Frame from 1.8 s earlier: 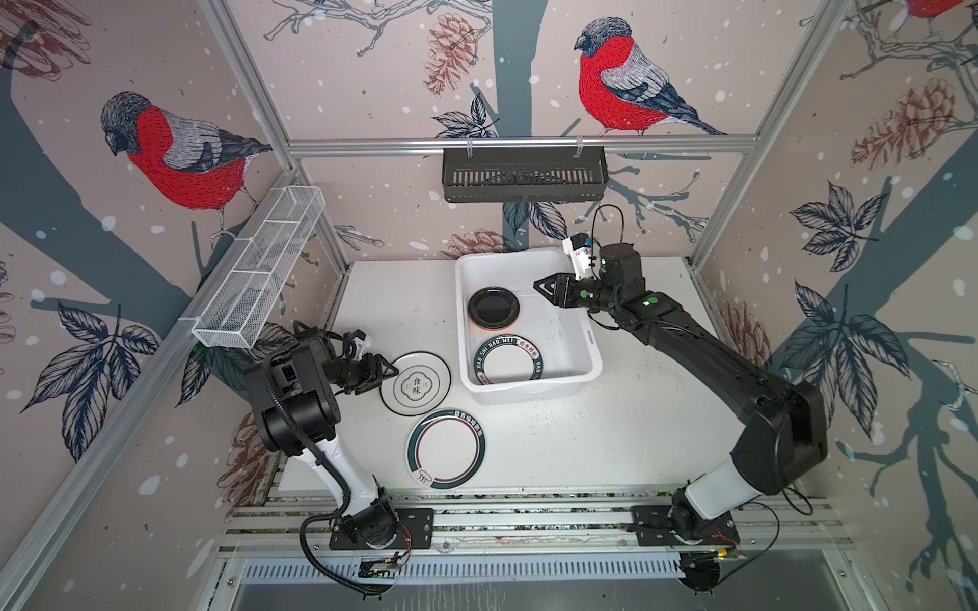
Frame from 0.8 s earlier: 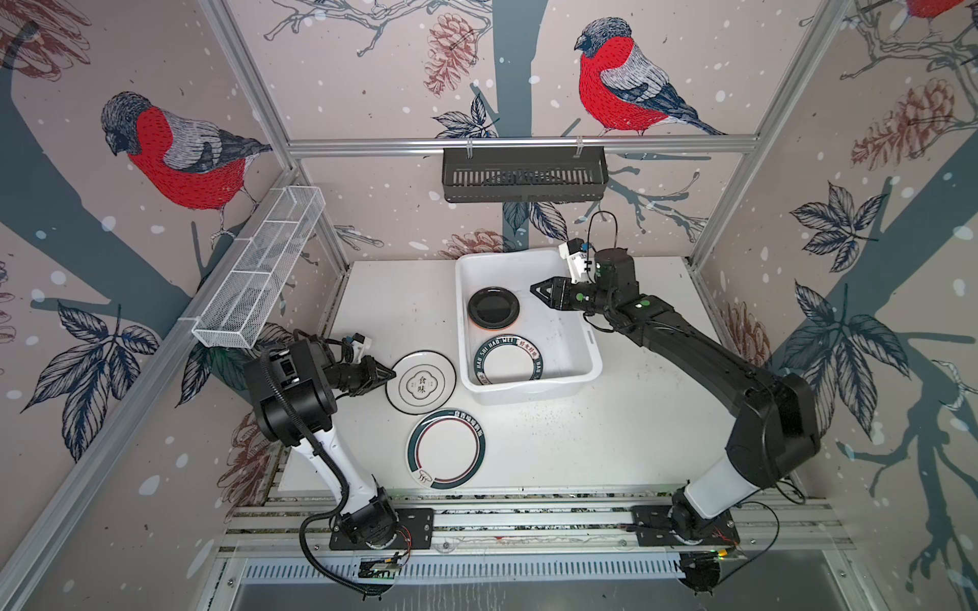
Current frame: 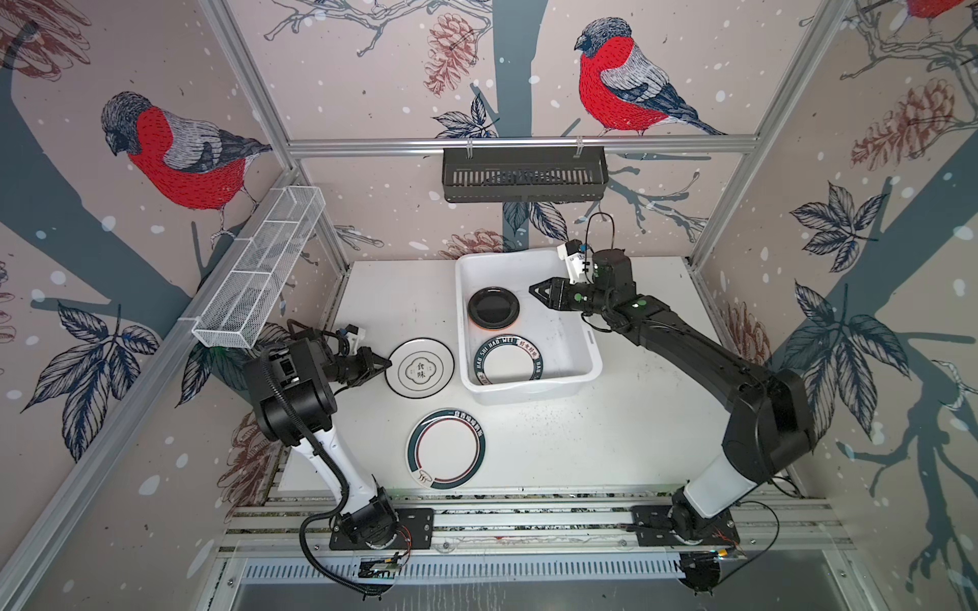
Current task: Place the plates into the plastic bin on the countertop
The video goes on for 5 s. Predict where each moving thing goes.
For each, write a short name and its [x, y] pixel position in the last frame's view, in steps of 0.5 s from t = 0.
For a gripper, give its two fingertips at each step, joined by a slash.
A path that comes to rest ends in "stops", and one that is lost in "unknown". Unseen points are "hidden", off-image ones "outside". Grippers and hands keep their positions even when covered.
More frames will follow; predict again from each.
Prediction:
white plate with thin black rim: [420, 368] [420, 368] [421, 368] [423, 369] [421, 365] [414, 348] [413, 332] [418, 326] [423, 324] stops
robot's left gripper: [389, 365]/[391, 363] [390, 370]/[395, 366] [393, 376]/[396, 371] [395, 376]/[397, 374] [395, 374]/[395, 373] [385, 353]/[386, 352] [384, 340]/[385, 338] [395, 331]/[395, 330] [399, 329]/[399, 329] stops
robot's right gripper: [531, 289]/[539, 290] [530, 291]/[538, 291] [531, 291]/[539, 292] [531, 292]/[538, 293] [529, 288]/[537, 289] [525, 283]/[533, 284] [508, 294]/[518, 294] [485, 303]/[495, 301] [464, 306]/[474, 304] [458, 313]/[468, 311] [454, 312]/[462, 310]

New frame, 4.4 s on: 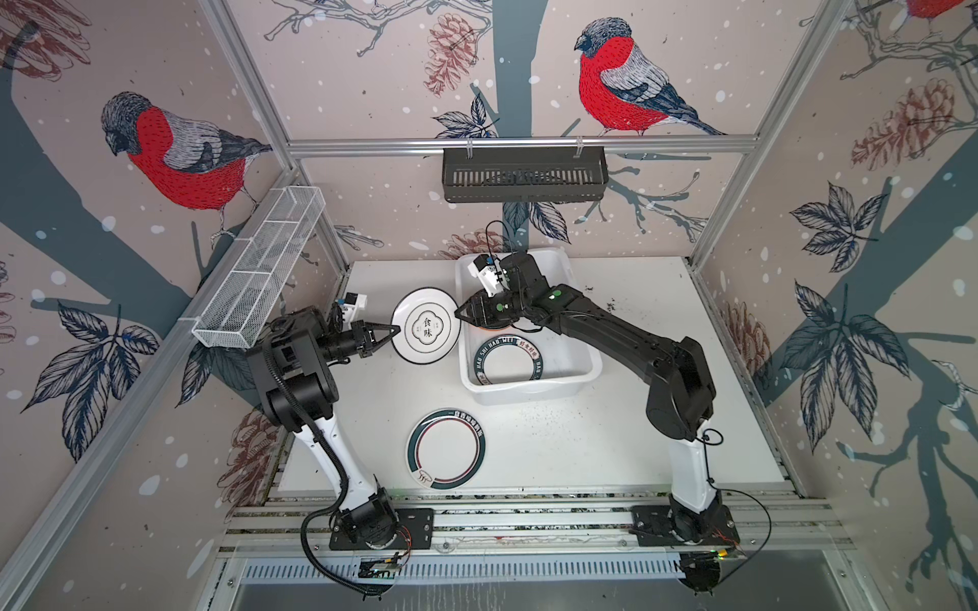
white plate with thin black rim: [425, 325] [427, 324] [429, 323] [431, 322] [441, 314] [453, 304] [481, 289] [518, 284] [524, 296] [526, 320] [524, 336]
robot's left gripper: [400, 329]/[400, 329] [402, 328]/[402, 327] [403, 328]/[403, 327] [402, 325]/[402, 325] [402, 324]/[402, 322] [402, 324]/[402, 321] [413, 324]/[413, 322] [441, 299]/[441, 300] [443, 259]/[447, 259] [369, 221]/[381, 218] [346, 223]/[363, 223]
robot's right gripper: [456, 313]/[467, 311] [455, 312]/[463, 310] [453, 311]/[457, 310] [453, 311]/[455, 311] [455, 312]/[456, 312] [471, 298]/[471, 298] [506, 282]/[507, 282] [543, 279]/[544, 279] [548, 291]/[549, 291] [546, 309]/[548, 309] [545, 324]/[546, 324]

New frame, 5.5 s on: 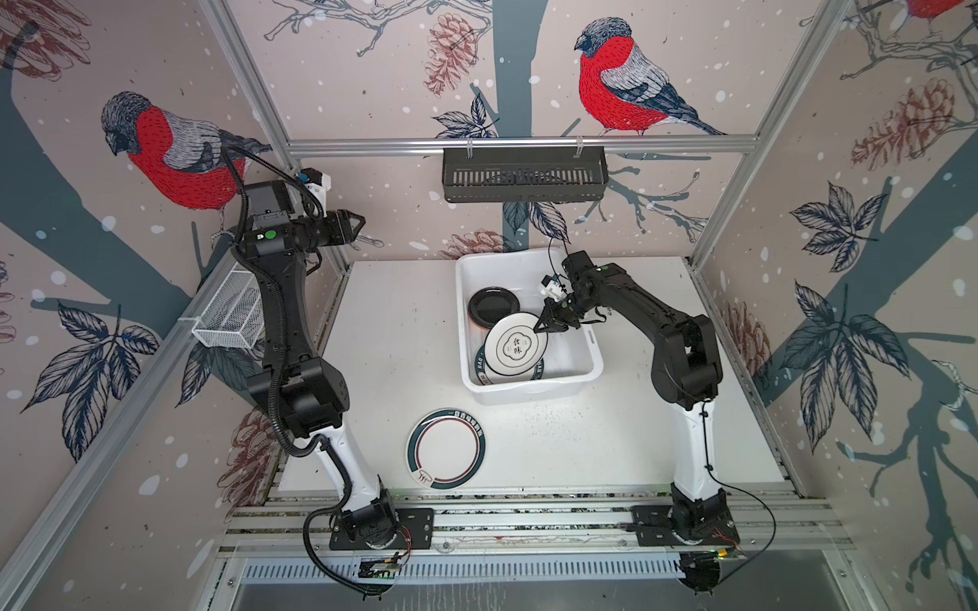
robot's left gripper: [347, 221]/[364, 220] [348, 221]/[365, 219] [348, 221]/[365, 220] [348, 221]/[365, 220] [349, 221]/[366, 219] [352, 220]/[369, 219] [353, 219]/[370, 218] [356, 220]/[372, 219] [358, 220]/[374, 218] [368, 229]/[390, 232] [406, 288]/[423, 296]
robot's right gripper: [534, 331]/[536, 331] [529, 335]/[530, 335] [529, 338]/[530, 338] [531, 338]/[532, 338] [532, 339]/[535, 340] [533, 340]/[537, 341] [532, 341]/[537, 343] [531, 344]/[537, 345] [531, 343]/[539, 345] [532, 307]/[540, 308] [552, 246]/[561, 249]

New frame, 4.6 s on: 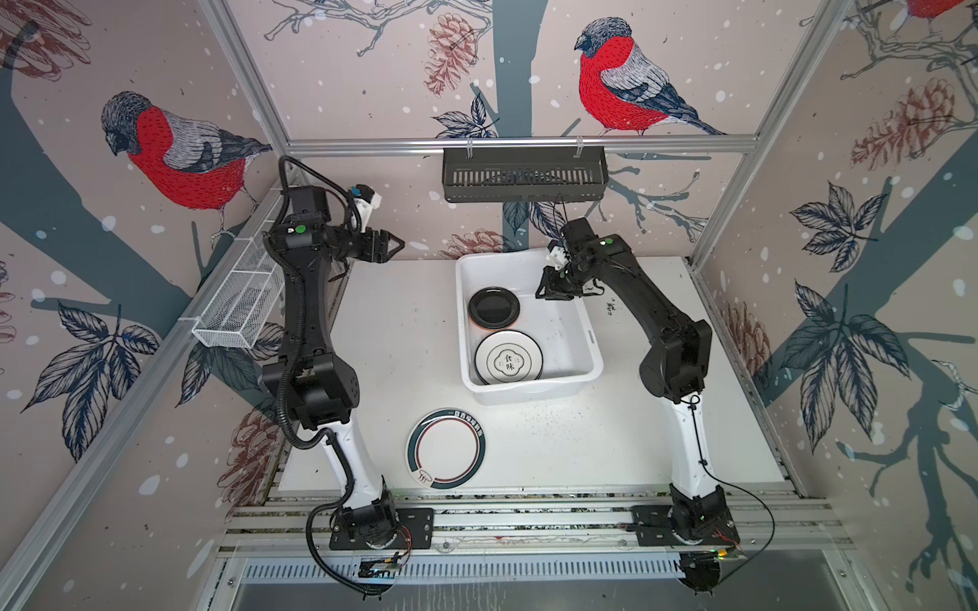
white plate with green and red rim: [446, 448] [446, 448] [446, 448] [446, 448] [446, 448] [446, 448] [446, 448] [444, 445] [440, 441] [432, 426] [434, 428]
robot's left gripper: [382, 239]/[403, 244] [408, 300]/[424, 309] [416, 374]/[428, 383] [409, 415]/[418, 422] [416, 421]/[423, 426] [422, 425]/[428, 430] [423, 424]/[428, 428] [424, 421]/[427, 423] [421, 414]/[423, 415] [411, 400]/[413, 401] [409, 405]/[414, 408]
robot's right gripper: [536, 296]/[545, 298] [548, 244]/[557, 246] [535, 263]/[543, 264] [544, 280]/[552, 281] [549, 295]/[557, 296] [549, 299]/[557, 300] stops

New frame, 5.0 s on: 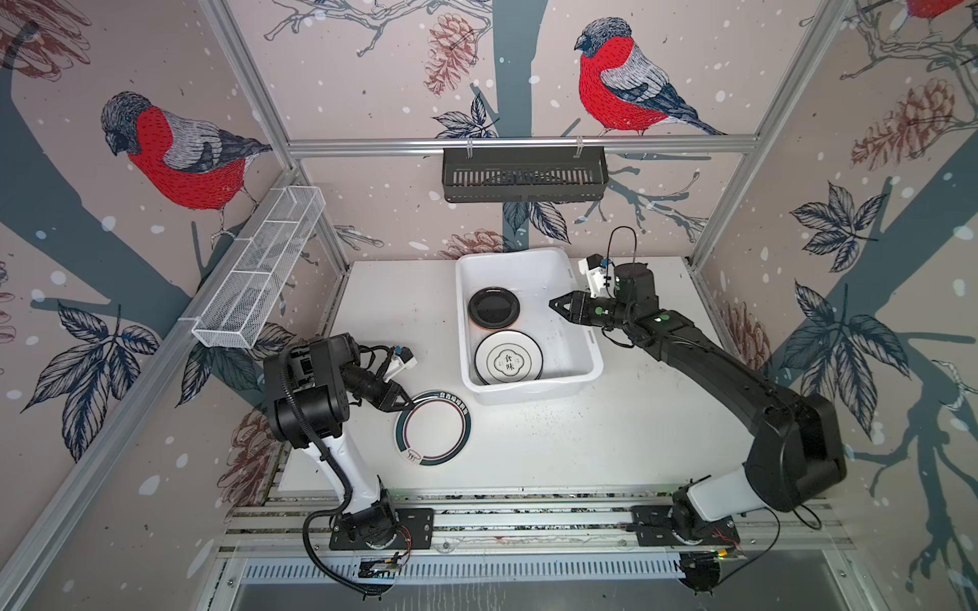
white plate with green and red rim: [434, 428] [434, 429] [431, 429] [427, 412] [422, 388] [416, 366] [419, 352] [417, 344] stops
robot's left gripper: [409, 405]/[414, 408] [411, 410]/[413, 412] [410, 407]/[411, 408] [403, 387]/[404, 387] [395, 370]/[396, 370] [386, 359]/[387, 358] [388, 347]/[389, 346] [385, 341]/[386, 340] stops
robot's right gripper: [551, 303]/[558, 305] [552, 304]/[559, 305] [552, 303]/[559, 304] [552, 301]/[558, 303] [551, 301]/[558, 302] [550, 300]/[556, 302] [536, 304]/[544, 305] [518, 306]/[526, 306] [497, 311]/[505, 310] [467, 315]/[476, 313] [444, 323]/[453, 320]

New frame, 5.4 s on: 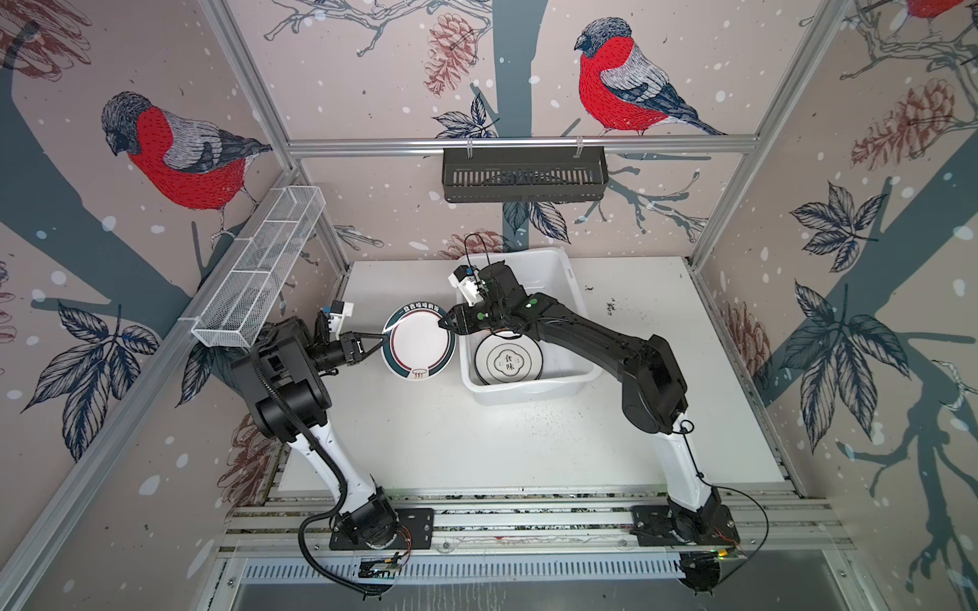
white plate with green and red rim: [419, 339] [419, 339] [419, 339] [424, 334] [438, 321] [464, 309] [493, 297] [525, 298] [540, 305] [536, 316] [526, 329]
robot's left gripper: [387, 338]/[387, 337] [387, 336]/[387, 336] [388, 336]/[389, 335] [387, 334]/[389, 333] [387, 335]/[389, 334] [389, 342]/[391, 341] [398, 355]/[400, 355] [419, 345]/[421, 347] [440, 299]/[446, 303] [409, 247]/[423, 252] [382, 231]/[403, 237]
robot's right gripper: [439, 324]/[446, 322] [438, 324]/[440, 324] [438, 324]/[440, 324] [444, 317]/[445, 317] [457, 304]/[458, 304] [478, 293]/[479, 293] [513, 281]/[514, 281] [549, 286]/[550, 287] [566, 296]/[567, 297] [565, 305]/[566, 305] [545, 316]/[546, 316]

